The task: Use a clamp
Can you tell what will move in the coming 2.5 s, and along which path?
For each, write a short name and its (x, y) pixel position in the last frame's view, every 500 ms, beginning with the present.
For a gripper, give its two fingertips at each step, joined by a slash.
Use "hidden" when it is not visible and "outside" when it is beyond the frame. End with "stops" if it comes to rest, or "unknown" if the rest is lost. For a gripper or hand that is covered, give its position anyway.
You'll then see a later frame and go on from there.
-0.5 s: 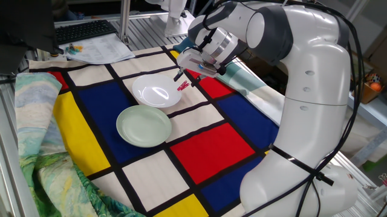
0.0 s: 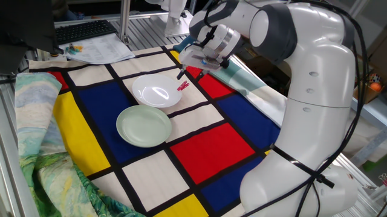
gripper: (194, 82)/(179, 80) (194, 82)/(179, 79) (196, 73)/(189, 74) (191, 76)/(184, 77) (185, 84)/(178, 85) (181, 92)/(174, 93)

